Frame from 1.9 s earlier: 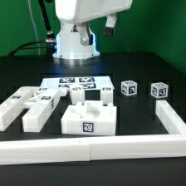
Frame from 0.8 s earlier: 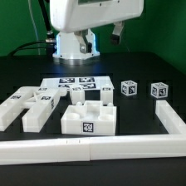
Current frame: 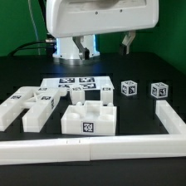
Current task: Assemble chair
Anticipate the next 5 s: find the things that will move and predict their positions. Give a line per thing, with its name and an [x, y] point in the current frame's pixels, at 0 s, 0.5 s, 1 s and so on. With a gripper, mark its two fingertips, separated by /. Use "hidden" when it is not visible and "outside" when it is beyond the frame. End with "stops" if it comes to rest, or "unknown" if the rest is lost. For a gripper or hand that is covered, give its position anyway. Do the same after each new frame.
white chair seat: [89, 118] [89, 118] [89, 118] [89, 118] [89, 118] [89, 119] [90, 120] [100, 122] [111, 124] [130, 127] [136, 128]
gripper: [88, 59]/[120, 54] [92, 84]/[127, 83] [93, 90]/[128, 88] [94, 103]/[129, 102] [97, 118]/[131, 117] [103, 121]/[126, 119] [114, 120]/[116, 120] [114, 120]/[116, 120] [132, 125]/[134, 125] [153, 129]/[155, 128] [160, 128]/[162, 128]

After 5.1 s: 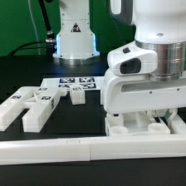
gripper: [160, 128]/[161, 128] [136, 131]/[159, 130] [128, 112]/[164, 110] [126, 104]/[162, 102] [105, 88]/[138, 87] [98, 86]/[131, 86] [94, 86]/[124, 85] [93, 86]/[122, 85] [91, 86]/[120, 85] [91, 84]/[119, 84] [91, 88]/[118, 87]

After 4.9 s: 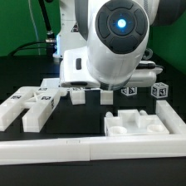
white chair leg: [107, 95] [107, 95] [107, 95] [107, 94] [109, 90] [112, 82] [117, 78] [124, 78] [132, 78] [137, 80] [142, 81]
gripper: [91, 87]/[118, 87] [92, 93]/[119, 93] [95, 96]/[117, 95] [101, 96]/[113, 95] [102, 80]/[114, 80] [103, 81]/[115, 81] [112, 71]/[126, 70] [116, 75]/[130, 74] [125, 73]/[141, 72] [130, 73]/[146, 71] [132, 74]/[149, 72]

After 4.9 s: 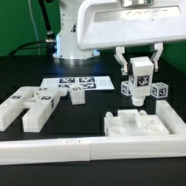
white chair leg: [141, 80] [146, 85] [152, 91] [157, 96] [160, 103] [161, 103] [160, 103] [159, 106] [160, 110] stops
gripper: [133, 74]/[149, 72] [136, 79]/[153, 78] [144, 86]/[161, 84] [149, 90]/[166, 88] [152, 96]/[169, 94] [152, 96]/[169, 94] [152, 93]/[168, 91] [151, 99]/[167, 97] [152, 104]/[168, 102] stops

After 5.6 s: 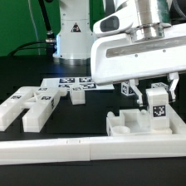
gripper: [149, 105]/[167, 102] [141, 106]/[174, 101] [147, 103]/[183, 98] [145, 106]/[179, 101] [146, 104]/[178, 95] [148, 104]/[180, 95] [143, 104]/[173, 94] [144, 106]/[164, 94] [150, 108]/[155, 94] [156, 108]/[160, 94] [155, 104]/[158, 98]

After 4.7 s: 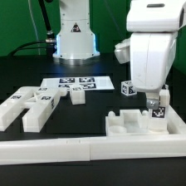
white chair seat: [137, 127] [137, 126] [136, 125] [138, 124] [142, 125] [145, 125] stops
white chair leg: [159, 112] [159, 112] [158, 112] [160, 112] [163, 113] [167, 112] stops
gripper: [155, 107]/[159, 95] [154, 104]/[160, 98] [150, 103]/[163, 99] [152, 102]/[169, 101] [157, 102]/[175, 103] [162, 100]/[177, 103] [158, 99]/[182, 104] [153, 101]/outside [151, 103]/outside [154, 105]/outside [158, 105]/[179, 98]

